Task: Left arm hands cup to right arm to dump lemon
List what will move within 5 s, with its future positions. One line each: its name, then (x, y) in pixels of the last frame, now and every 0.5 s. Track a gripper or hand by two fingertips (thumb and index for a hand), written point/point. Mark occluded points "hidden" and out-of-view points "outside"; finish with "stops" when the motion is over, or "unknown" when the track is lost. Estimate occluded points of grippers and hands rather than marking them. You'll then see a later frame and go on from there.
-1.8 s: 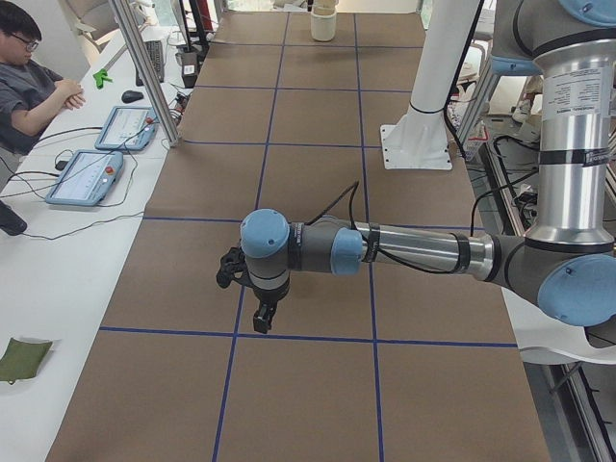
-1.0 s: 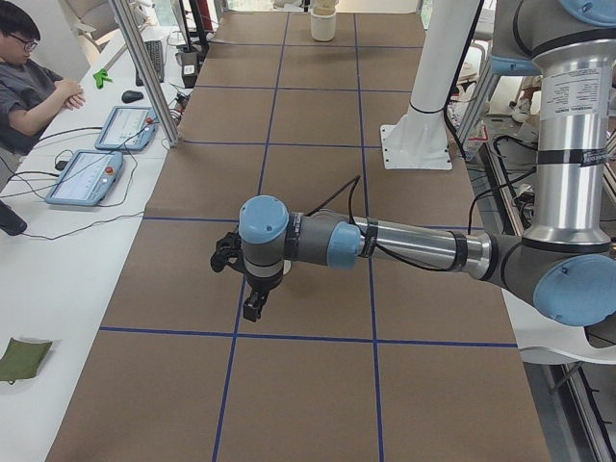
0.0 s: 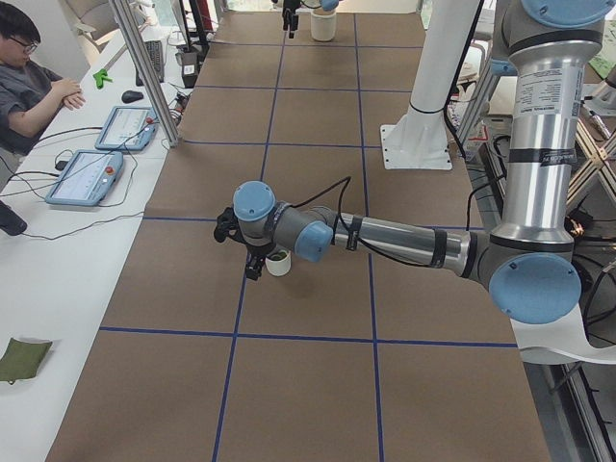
white cup: (278, 262) (278, 262) (278, 262) (269, 241) (256, 212) (244, 183) (240, 149) (246, 127) (254, 108) (262, 96) (271, 90)
robot's left gripper: (258, 273)/(270, 245) (266, 270)/(274, 245) (273, 271)/(279, 249) (277, 263)/(277, 261) (273, 245)/(274, 244) (248, 192)/(248, 191) (244, 145)/(244, 144) (253, 111)/(253, 110) (260, 102)/(259, 101) (268, 97)/(268, 96) (276, 90)/(276, 90)
robot's right gripper: (290, 38)/(285, 31) (289, 42)/(284, 35) (289, 42)/(284, 35) (289, 42)/(284, 35) (284, 43)/(277, 36) (273, 53)/(263, 45) (264, 74)/(253, 62) (275, 91)/(264, 76) (282, 95)/(270, 79) stops

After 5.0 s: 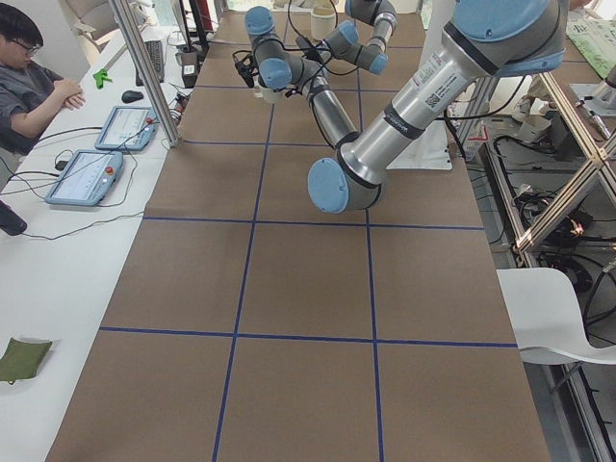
white cup: (270, 90) (274, 89) (277, 87) (279, 86) (280, 86) (280, 86) (280, 83) (280, 79) (274, 71) (265, 60) (257, 50)
green-handled grabber tool: (112, 64) (112, 64) (112, 64) (112, 64) (112, 64) (112, 64) (110, 62) (109, 59) (99, 52) (85, 44) (71, 36)
hand on the left: (79, 95)/(85, 101) (79, 95)/(85, 101) (78, 95)/(85, 100) (78, 95)/(85, 100) (77, 96)/(84, 101) (77, 97)/(84, 101) (73, 92)/(80, 96) (68, 85)/(73, 89) (66, 69)/(71, 70) (67, 49)/(72, 44) (67, 31)/(72, 22)
hand on the right: (75, 84)/(82, 90) (75, 83)/(81, 90) (74, 83)/(81, 90) (79, 81)/(85, 88) (88, 77)/(96, 84) (98, 73)/(106, 80) (100, 71)/(107, 78) (97, 70)/(103, 77) (91, 69)/(98, 74) (84, 66)/(92, 68) (77, 64)/(86, 64)
robot's left gripper: (276, 91)/(275, 90) (282, 88)/(281, 88) (284, 87)/(284, 86) (285, 86)/(284, 85) (285, 85)/(284, 84) (285, 83)/(284, 82) (281, 86)/(271, 69) (262, 105)/(253, 83) (248, 142)/(244, 118) (234, 203)/(240, 178) (234, 254)/(247, 228)
robot's right gripper: (284, 95)/(273, 79) (283, 94)/(272, 77) (282, 94)/(272, 77) (282, 94)/(272, 77) (282, 94)/(272, 77) (282, 94)/(272, 79) (284, 97)/(274, 81) (283, 95)/(273, 79) (277, 90)/(268, 75) (269, 81)/(262, 68) (265, 57)/(260, 46)

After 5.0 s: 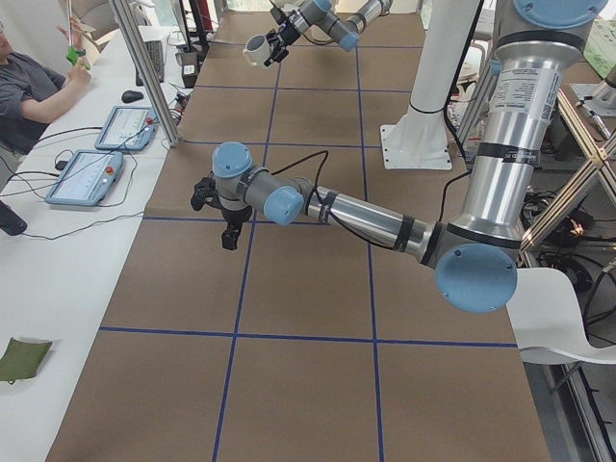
white cup: (256, 51) (270, 36) (284, 22) (299, 7) (310, 5) (320, 4) stops
green-handled grabber tool: (72, 37) (62, 33) (52, 30) (43, 27) (41, 26) (41, 25) (44, 29) (47, 34) (49, 39) (49, 45) (48, 49)
hand on the left: (67, 31)/(73, 21) (59, 31)/(60, 25) (50, 31)/(48, 30) (41, 32)/(35, 34) (41, 32)/(34, 35) (42, 33)/(35, 36) (42, 35)/(34, 37) (41, 37)/(33, 38) (41, 40)/(32, 39) (39, 44)/(30, 44) (38, 46)/(29, 48)
hand on the right: (77, 64)/(86, 64) (82, 68)/(91, 70) (88, 72)/(96, 76) (93, 76)/(101, 83) stops
robot's left gripper: (234, 253)/(246, 227) (236, 258)/(248, 231) (236, 253)/(247, 227) (237, 247)/(248, 220) (238, 244)/(249, 217) stops
robot's right gripper: (264, 59)/(259, 48) (279, 32)/(274, 22) (298, 21)/(293, 13) (303, 13)/(301, 9) (310, 6)/(310, 8) outside/(322, 6) outside/(325, 4) outside outside outside outside

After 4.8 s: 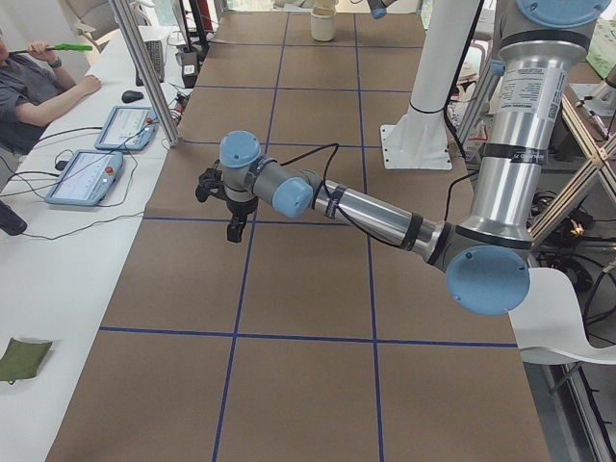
white cup: (324, 3) (324, 3) (324, 4) (323, 4) (320, 3) (305, 4) (275, 6) (255, 27) (239, 52) (241, 68) (243, 85)
robot's left gripper: (237, 240)/(248, 213) (238, 240)/(249, 214) (238, 240)/(249, 214) (239, 242)/(249, 216) (239, 244)/(250, 217) (239, 243)/(249, 216) (238, 231)/(246, 204) (240, 203)/(244, 178) (239, 162)/(237, 139) (228, 127)/(222, 107) (226, 112)/(219, 92)
robot's right gripper: outside outside outside outside/(328, 5) (336, 6)/(329, 5) (320, 0)/outside (282, 6)/(274, 2) (257, 40)/(248, 33) (246, 66)/(237, 55) (236, 82)/(228, 70) (243, 99)/(236, 85)

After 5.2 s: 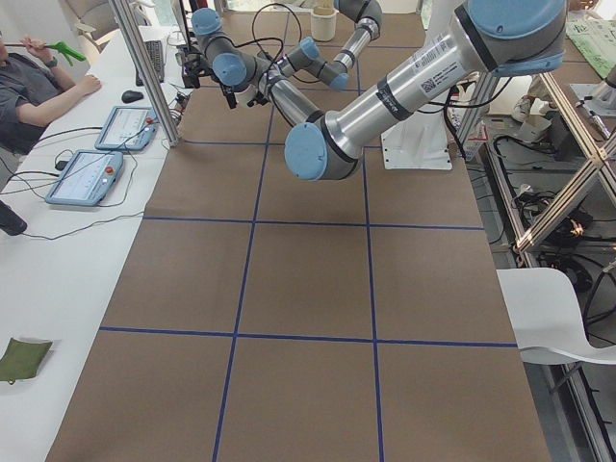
white cup: (244, 92) (243, 92) (243, 91) (243, 91) (243, 91) (244, 93) (245, 94) (242, 96) (237, 99) (231, 106) (229, 119)
robot's left gripper: (232, 108)/(225, 88) (245, 104)/(237, 85) (248, 101)/(242, 86) (249, 99)/(245, 90) (249, 98)/(246, 92) (247, 97)/(247, 96) (247, 97)/(247, 96) (246, 97)/(246, 96) (239, 99)/(238, 98) (229, 110)/(228, 110) (227, 123)/(227, 122)
robot's right gripper: (246, 104)/(239, 90) (247, 106)/(240, 91) (247, 104)/(239, 89) (247, 104)/(239, 88) (247, 104)/(239, 88) (248, 102)/(241, 85) (256, 104)/(249, 85) (268, 100)/(260, 81) (273, 91)/(264, 73) (265, 90)/(257, 75) (257, 78)/(249, 66)

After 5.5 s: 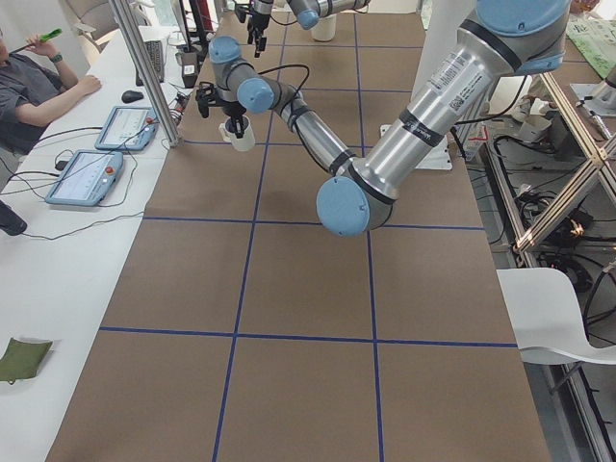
white cup: (240, 135) (254, 175) (269, 216) (281, 250) stops
green-handled grabber tool: (37, 41) (37, 39) (37, 37) (38, 36) (44, 37) (50, 37) (49, 38) stops
robot's left gripper: (240, 137)/(239, 137) (266, 181)/(266, 180) (278, 230)/(278, 229) (274, 253)/(275, 253) (271, 255)/(273, 250) (260, 259)/(269, 236) (249, 288)/(265, 260) (261, 323)/(274, 291) (265, 319)/(276, 286) stops
robot's right gripper: (255, 57)/(249, 44) (256, 41)/(250, 30) (263, 27)/(258, 16) (268, 16)/(264, 5) (269, 16)/(266, 5) (271, 15)/(269, 5) (278, 9)/outside (295, 2)/outside (309, 4)/outside stops

